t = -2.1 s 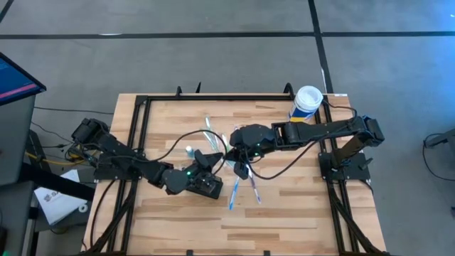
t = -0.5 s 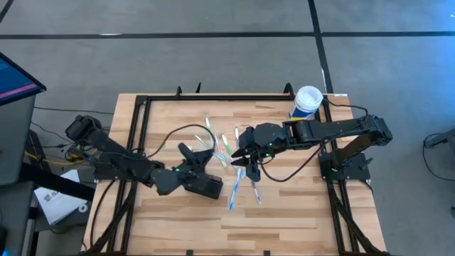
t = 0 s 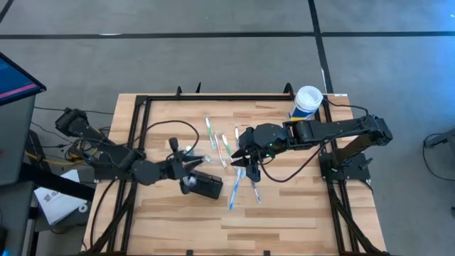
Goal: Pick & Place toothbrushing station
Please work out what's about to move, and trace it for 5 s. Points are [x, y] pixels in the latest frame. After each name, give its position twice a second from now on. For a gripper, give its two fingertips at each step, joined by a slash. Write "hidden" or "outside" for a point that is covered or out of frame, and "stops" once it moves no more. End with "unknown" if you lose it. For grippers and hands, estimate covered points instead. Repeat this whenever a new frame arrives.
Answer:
light blue toothbrush: [199, 156] [195, 159] [190, 161] [189, 165] [189, 168] [190, 171] [193, 175] stops
robot's left gripper: [205, 158]/[205, 158] [198, 160]/[198, 160] [189, 156]/[189, 156] [190, 163]/[190, 163] [189, 165]/[189, 166] [189, 167]/[189, 168] [189, 166]/[188, 170] [188, 163]/[187, 169] stops
robot's right gripper: [231, 164]/[231, 158] [231, 166]/[232, 160] [231, 166]/[232, 160] [231, 166]/[232, 160] [231, 166]/[232, 160] [232, 166]/[232, 160] [232, 167]/[233, 161] [234, 167]/[234, 161] [239, 173]/[240, 167] [250, 184]/[251, 179] [258, 193]/[261, 188]

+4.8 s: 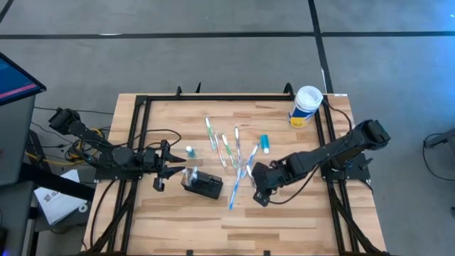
purple and white toothbrush: [254, 184] [254, 184] [254, 184] [254, 184] [254, 184] [254, 184] [249, 182] [248, 183] [246, 179] [239, 174] [231, 171]
blue and white toothbrush: [250, 161] [250, 161] [250, 161] [250, 161] [250, 161] [250, 161] [247, 164] [245, 167] stops
robot's left gripper: [186, 162]/[185, 168] [186, 161]/[185, 167] [186, 161]/[185, 167] [186, 161]/[185, 167] [186, 161]/[185, 167] [186, 161]/[185, 167] [186, 161]/[185, 167] [186, 161]/[185, 167] [186, 160]/[185, 167] [199, 161]/[200, 167] [209, 165]/[211, 170]
robot's right gripper: [257, 191]/[260, 186] [257, 195]/[260, 191] [258, 197]/[261, 193] [257, 197]/[260, 193] [258, 200]/[262, 196] [259, 202]/[263, 198] [261, 200]/[263, 199] [264, 200]/[264, 200] [263, 194]/[264, 194] [260, 185]/[260, 185] [249, 181]/[249, 181]

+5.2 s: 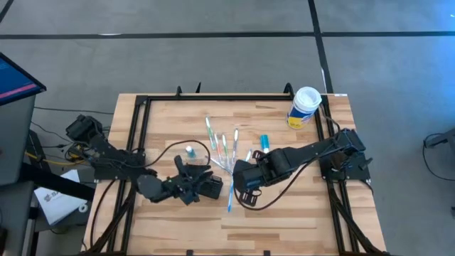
purple and white toothbrush: [227, 171] [217, 169] [211, 170] [206, 171] [203, 171] [203, 171] [203, 169] [199, 161] [193, 157] [179, 163] [166, 161]
robot's left gripper: [211, 166]/[213, 171] [221, 172]/[222, 175] [222, 174]/[223, 177] [223, 175]/[223, 177] [223, 174]/[223, 175] [223, 173]/[223, 173] [221, 170]/[221, 170] [212, 158]/[212, 158] [204, 153]/[204, 153] [193, 156]/[193, 156] [178, 154]/[178, 154]
robot's right gripper: [244, 180]/[244, 180] [240, 181]/[240, 181] [234, 184]/[234, 184] [228, 184]/[228, 184] [226, 181]/[226, 180] [225, 179]/[226, 176] [227, 183]/[228, 176] [232, 186]/[232, 179] [234, 191]/[234, 183] stops

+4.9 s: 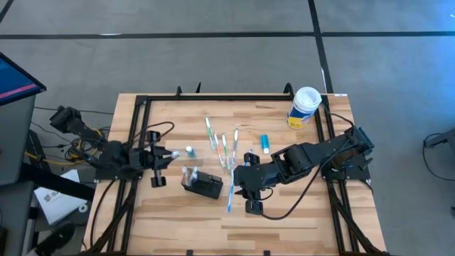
purple and white toothbrush: [166, 161] [167, 158] [168, 159] [173, 163] [181, 169] [187, 172] [192, 173] [191, 169] stops
robot's left gripper: [179, 154]/[179, 154] [180, 150]/[180, 150] [180, 152]/[180, 152] [186, 158]/[186, 158] [189, 163]/[189, 164] [196, 168]/[196, 169] [198, 170]/[198, 171] [194, 167]/[194, 167] [195, 165]/[195, 165] [197, 165]/[197, 166] [201, 167]/[201, 168]

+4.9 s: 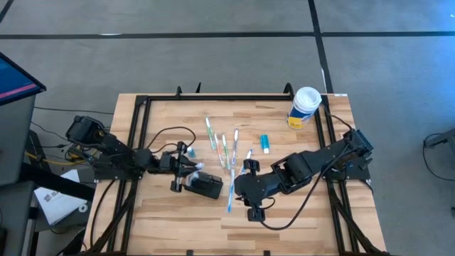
purple and white toothbrush: [194, 171] [194, 170] [195, 169] [200, 166] [217, 172] [230, 174] stops
robot's left gripper: [201, 167]/[201, 168] [201, 165]/[201, 168] [201, 165]/[201, 168] [202, 163]/[201, 170] [200, 163]/[200, 164] [190, 167]/[189, 168] stops
robot's right gripper: [236, 199]/[236, 191] [236, 199]/[236, 191] [236, 199]/[236, 191] [236, 199]/[236, 191] [238, 198]/[237, 191] [247, 187]/[247, 181] [252, 175]/[253, 170] [250, 175]/[251, 167] [249, 176]/[250, 166] [249, 176]/[250, 169] [252, 174]/[252, 173]

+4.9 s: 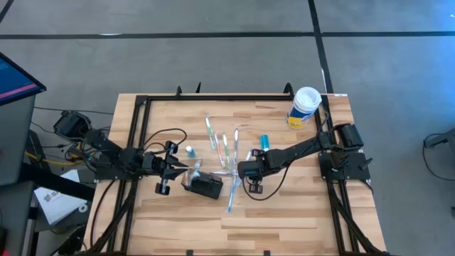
purple and white toothbrush: [230, 174] [233, 170] [235, 169] [227, 163] [220, 162] [215, 164] [214, 165] [213, 165] [212, 164] [203, 165] [191, 162]
robot's left gripper: [188, 168]/[188, 170] [188, 167]/[187, 169] [198, 159]/[198, 161] [211, 153]/[210, 155] [212, 155]/[212, 157] [215, 154]/[213, 158] [219, 159]/[216, 163] [221, 159]/[218, 163] [220, 164]/[220, 165] [217, 166]/[216, 166] [199, 160]/[199, 161]
robot's right gripper: [251, 174]/[251, 174] [252, 165]/[252, 165] [252, 151]/[252, 151] [240, 146]/[240, 146] [232, 146]/[232, 146] [225, 145]/[225, 145] [223, 146]/[223, 146] [220, 148]/[220, 148] [219, 149]/[219, 149] [221, 150]/[221, 149] [228, 151]/[228, 146]

